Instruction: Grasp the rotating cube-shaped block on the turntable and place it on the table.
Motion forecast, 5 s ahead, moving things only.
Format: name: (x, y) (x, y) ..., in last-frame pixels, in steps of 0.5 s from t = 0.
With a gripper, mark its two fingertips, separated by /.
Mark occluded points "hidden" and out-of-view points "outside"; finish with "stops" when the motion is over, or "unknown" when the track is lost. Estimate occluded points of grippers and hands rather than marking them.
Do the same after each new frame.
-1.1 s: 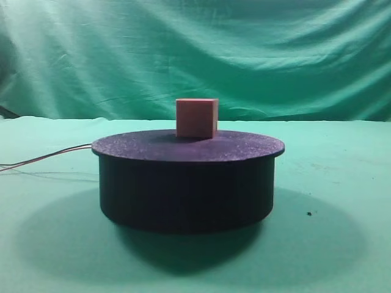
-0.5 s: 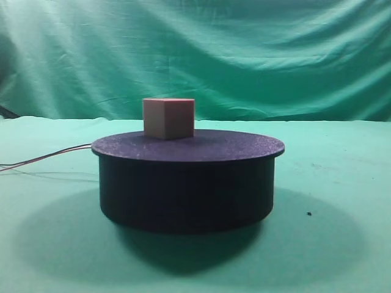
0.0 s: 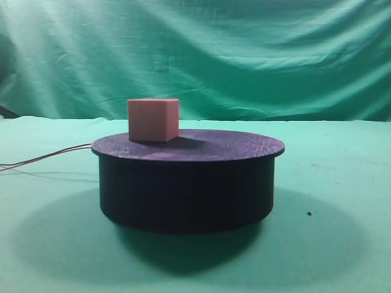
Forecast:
pink cube block: (153, 120) (154, 123) (172, 125) (195, 125) (217, 124) (234, 109) (263, 62) (362, 111) (360, 172) stops
black robot gripper: outside outside outside outside (247, 44)/(292, 59) (196, 70)/(281, 92) (245, 45)/(292, 55) (350, 102)/(376, 101) (333, 153)/(385, 151) outside outside

